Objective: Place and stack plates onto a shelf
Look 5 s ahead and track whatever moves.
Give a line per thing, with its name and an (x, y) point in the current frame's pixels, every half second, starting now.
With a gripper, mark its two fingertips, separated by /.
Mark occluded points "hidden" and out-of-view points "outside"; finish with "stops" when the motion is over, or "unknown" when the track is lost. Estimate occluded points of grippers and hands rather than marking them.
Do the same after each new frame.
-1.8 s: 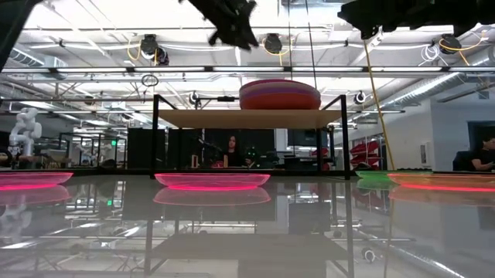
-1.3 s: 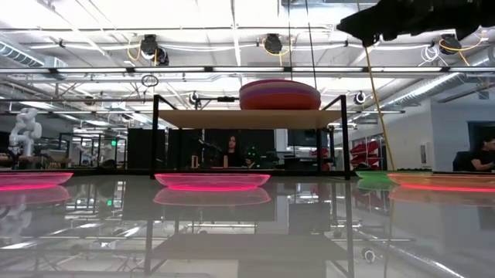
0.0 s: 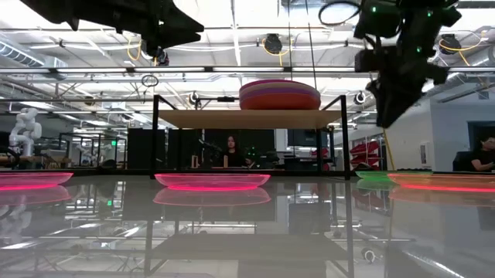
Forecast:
translucent green plate: (393, 176) (393, 176) (393, 176) (393, 176) (393, 176) (393, 176) (398, 172) (407, 164) (381, 125) (343, 72) (279, 49)
robot's left gripper: (202, 37)/(205, 29) (202, 37)/(205, 29) (202, 37)/(205, 29) (201, 39)/(204, 31) (201, 40)/(204, 32) (201, 42)/(204, 35) (201, 42)/(204, 34) (201, 42)/(204, 34) (201, 42)/(204, 34) (201, 42)/(204, 34) (194, 28)/(197, 20)
robot's right gripper: (383, 121)/(378, 122) (385, 146)/(383, 141) (388, 163)/(388, 159) (388, 173)/(388, 169) (394, 176)/(394, 172) (404, 170)/(405, 165) (408, 178)/(409, 175) (395, 154)/(395, 154) (368, 105)/(368, 105) (336, 52)/(336, 52) (277, 30)/(277, 30)

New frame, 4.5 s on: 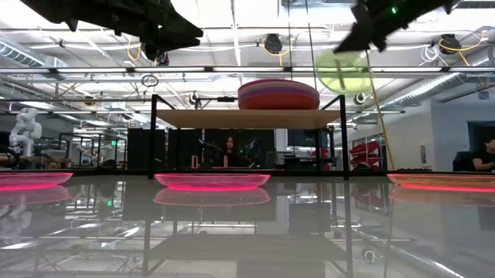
translucent green plate: (343, 72) (279, 49) (245, 66) (211, 83) (205, 96) (201, 106) stops
robot's left gripper: (201, 42)/(204, 34) (194, 28)/(197, 20) (155, 19)/(159, 12) (147, 24)/(151, 18) (147, 25)/(151, 18) (147, 26)/(151, 19) (163, 39)/(167, 35) (204, 58)/(207, 57) (221, 75)/(220, 73) (231, 121)/(229, 122) (221, 166)/(218, 175)
robot's right gripper: (336, 52)/(336, 52) (277, 30)/(277, 30) (228, 41)/(228, 41) (210, 65)/(210, 65) (208, 65)/(209, 65) (210, 74)/(211, 74) (249, 36)/(249, 37) (314, 9)/(313, 10) (337, 3)/(336, 5) outside outside

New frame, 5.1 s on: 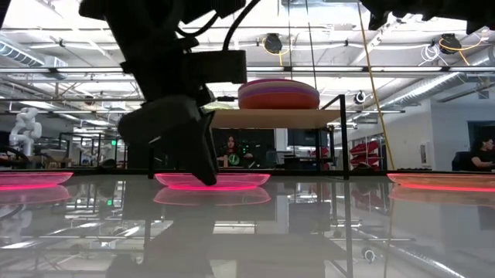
translucent pink plate: (212, 181) (218, 154) (232, 88) (217, 76) (202, 64) (198, 86) (202, 99) (205, 105) stops
robot's left gripper: (219, 170)/(216, 179) (215, 180)/(215, 180) (231, 83)/(231, 83) (197, 65)/(197, 65) (211, 53)/(211, 53) (206, 79)/(206, 79) (209, 91)/(209, 91) (212, 104)/(212, 104) (213, 107)/(214, 107) (217, 80)/(219, 81) (219, 34)/(221, 32)
robot's right gripper: outside outside outside outside outside outside outside outside outside outside (347, 4)/(345, 7)

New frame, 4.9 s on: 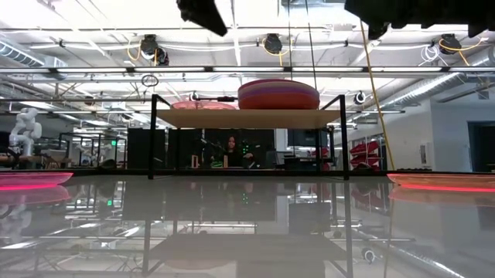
translucent orange plate: (452, 181) (452, 181) (452, 181) (452, 181) (450, 181) (447, 181) (409, 157) (275, 70) (220, 67) (201, 93) (202, 99)
robot's left gripper: (224, 37)/(226, 36) (203, 11)/(204, 4) (185, 24)/(184, 16) (185, 26)/(185, 18) (185, 24)/(184, 16) (185, 25)/(184, 16) (185, 26)/(184, 17) (184, 32)/(185, 24) (169, 13)/(170, 6) (166, 32)/(168, 26) (167, 37)/(168, 32)
robot's right gripper: (347, 2)/(345, 5) (339, 19)/(338, 22) (344, 95)/(342, 96) (422, 92)/(417, 93) (489, 151)/(479, 150) (478, 173)/(470, 170) (443, 151)/(443, 151) (271, 44)/(271, 44) (222, 62)/(222, 62) (205, 91)/(205, 91) (205, 92)/(206, 89)

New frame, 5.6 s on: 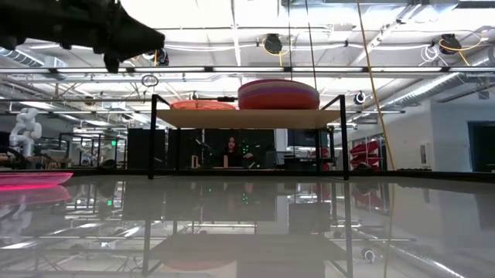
translucent pink plate: (17, 181) (17, 181) (17, 181) (17, 181) (21, 179) (50, 164) (111, 134) (171, 105) (207, 90) (205, 96) (203, 102)
robot's left gripper: (166, 43)/(166, 36) (140, 79)/(141, 75) (56, 143)/(60, 145) (37, 165)/(41, 171) (29, 185)/(27, 192) (52, 151)/(52, 151) (180, 40)/(180, 40) (195, 74)/(194, 75) (200, 87)/(200, 87) (200, 89)/(200, 89) (197, 84)/(196, 85)

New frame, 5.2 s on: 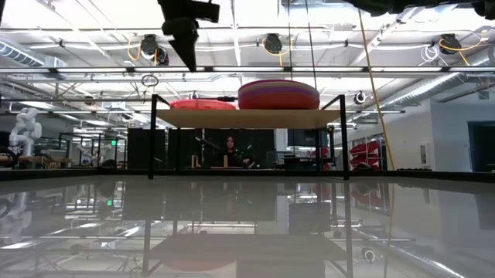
robot's left gripper: (194, 72)/(194, 73) outside outside (134, 35)/(133, 30) (128, 59)/(126, 55) (126, 70)/(126, 70) (126, 69)/(126, 69) (127, 65)/(127, 65) (126, 48)/(126, 48) stops
robot's right gripper: outside outside outside (405, 17)/(399, 24) (394, 35)/(389, 40) (394, 56)/(389, 60) (395, 68)/(390, 72) (393, 70)/(392, 70) stops

